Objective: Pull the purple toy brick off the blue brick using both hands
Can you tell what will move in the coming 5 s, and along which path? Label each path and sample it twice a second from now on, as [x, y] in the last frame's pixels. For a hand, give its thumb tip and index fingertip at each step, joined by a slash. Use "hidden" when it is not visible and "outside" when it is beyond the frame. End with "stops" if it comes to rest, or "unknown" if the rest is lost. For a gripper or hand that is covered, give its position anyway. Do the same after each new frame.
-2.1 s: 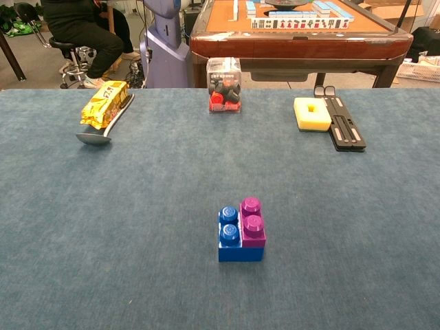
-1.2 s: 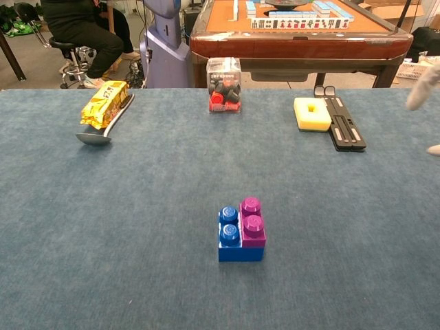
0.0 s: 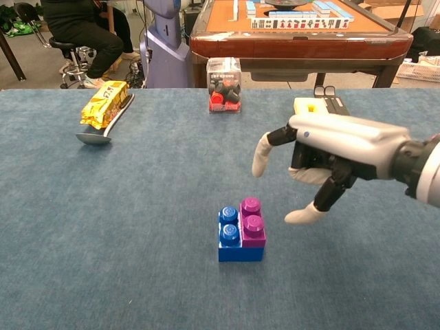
blue toy brick: [240, 236] [240, 236] [240, 235] [240, 235] [240, 224] [240, 219] [241, 220] [241, 221] [241, 221] [241, 221] [244, 216]
purple toy brick: [252, 222] [252, 222] [252, 222] [252, 220] [251, 208] [251, 200] [251, 202] [252, 203] [252, 203] [253, 203] [255, 197]
right robot hand: [287, 219]/[256, 174] [277, 237]/[236, 178] [266, 244]/[225, 182] [258, 246]/[220, 185] [260, 229]/[225, 174] [263, 217]/[230, 165] [268, 216]/[231, 168] [270, 218]/[231, 174] [270, 221]/[234, 182] [266, 220]/[237, 187] [267, 214]/[240, 183]

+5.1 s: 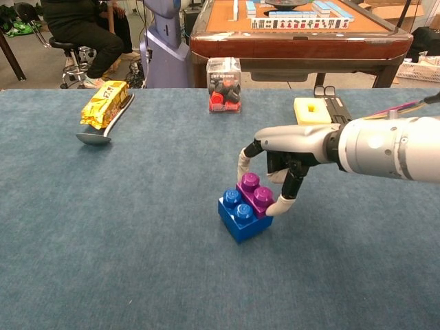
blue toy brick: [245, 214] [246, 175] [244, 130] [233, 97] [209, 86] [185, 88] [169, 95] [156, 98] [147, 102] [144, 105] [145, 107]
purple toy brick: [256, 195] [263, 160] [265, 116] [256, 83] [231, 72] [206, 74] [189, 81] [177, 84] [168, 87] [165, 90] [163, 91]
left robot hand: outside outside outside [79, 137]/[96, 58] [121, 126]/[129, 48] [137, 123]/[139, 52] [141, 122]/[138, 56] [145, 122]/[140, 57] [146, 124]/[138, 61] [146, 122]/[135, 74] [147, 124]/[136, 76]
right robot hand: [268, 212]/[241, 181] [271, 179]/[249, 145] [269, 137]/[251, 99] [259, 105]/[243, 66] [235, 93]/[220, 54] [209, 95]/[199, 54] [191, 102]/[185, 59] [179, 105]/[175, 62] [169, 108]/[167, 65] [166, 111]/[165, 67] [165, 112]/[163, 68]

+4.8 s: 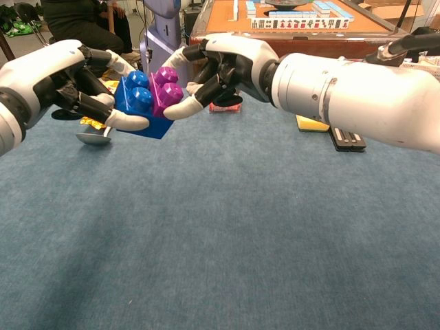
blue toy brick: [143, 107] [147, 107] [149, 108] [152, 111] [154, 111] [156, 111] [159, 111] [162, 113] [166, 130] [163, 157] [155, 187]
purple toy brick: [164, 91] [162, 90] [164, 89] [164, 87] [166, 86] [169, 85] [171, 84] [175, 79] [191, 77] [220, 96] [257, 141]
left robot hand: [147, 123]/[135, 75] [148, 125]/[138, 78] [151, 127]/[142, 78] [154, 132]/[144, 82] [156, 132]/[145, 82] [158, 134]/[146, 82] [160, 138]/[146, 84] [160, 143]/[147, 88] [162, 159]/[152, 102] [156, 184]/[152, 127] [146, 213]/[151, 157]
right robot hand: [166, 113]/[164, 69] [163, 111]/[162, 67] [164, 109]/[162, 66] [163, 104]/[162, 65] [164, 102]/[164, 64] [167, 101]/[166, 64] [171, 98]/[169, 61] [176, 93]/[174, 57] [193, 91]/[190, 55] [224, 112]/[217, 75] [264, 156]/[250, 123]

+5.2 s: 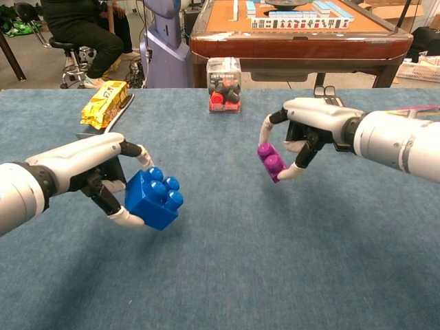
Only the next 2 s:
blue toy brick: [153, 199] [184, 197] [207, 197] stops
purple toy brick: [272, 162] [270, 174] [265, 179] stops
left robot hand: [142, 223]/[151, 168] [126, 216]/[142, 148] [85, 188]/[102, 113] outside outside
right robot hand: [279, 177]/[262, 145] [295, 173]/[273, 121] [341, 151]/[314, 87] outside outside

